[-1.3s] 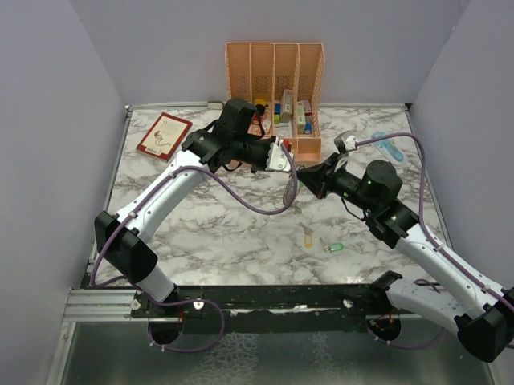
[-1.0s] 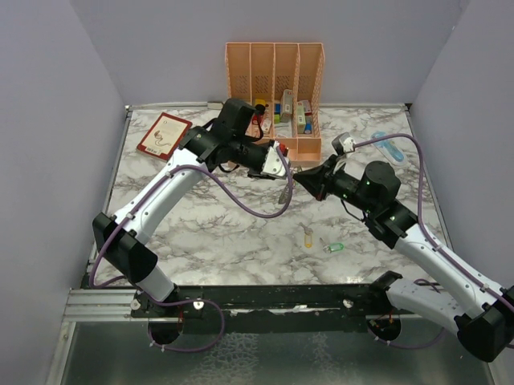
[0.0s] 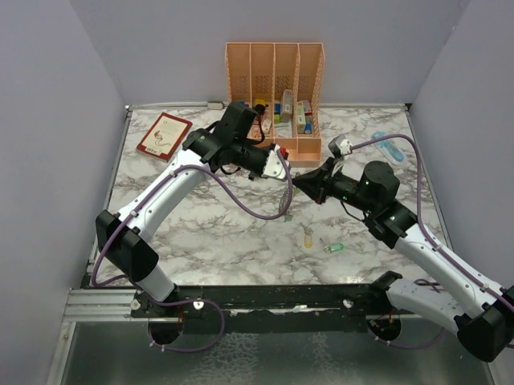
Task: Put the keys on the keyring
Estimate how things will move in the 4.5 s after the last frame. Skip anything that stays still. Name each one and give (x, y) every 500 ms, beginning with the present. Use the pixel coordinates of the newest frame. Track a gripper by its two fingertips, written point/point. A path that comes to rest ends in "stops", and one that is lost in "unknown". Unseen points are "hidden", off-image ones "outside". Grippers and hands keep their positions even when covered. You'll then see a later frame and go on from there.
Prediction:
large metal keyring with tagged keys: (286, 197) (289, 191) (292, 186) (292, 184) (295, 183) (295, 186) (289, 192) (272, 218) (269, 225) (269, 225)
robot's left gripper: (289, 175)/(289, 177) (289, 176)/(289, 177) (291, 172)/(291, 172) (295, 170)/(295, 170) (297, 169)/(297, 169) (294, 167)/(294, 167) (290, 175)/(290, 175) (274, 195)/(274, 195) (252, 171)/(255, 186) (243, 156)/(253, 181)
robot's right gripper: (292, 179)/(293, 178) (296, 174)/(296, 173) (298, 167)/(298, 167) (299, 161)/(300, 161) (300, 160)/(300, 160) (301, 168)/(302, 168) (289, 181)/(313, 173) (303, 187)/(333, 187) (309, 185)/(339, 188) (306, 191)/(336, 192)

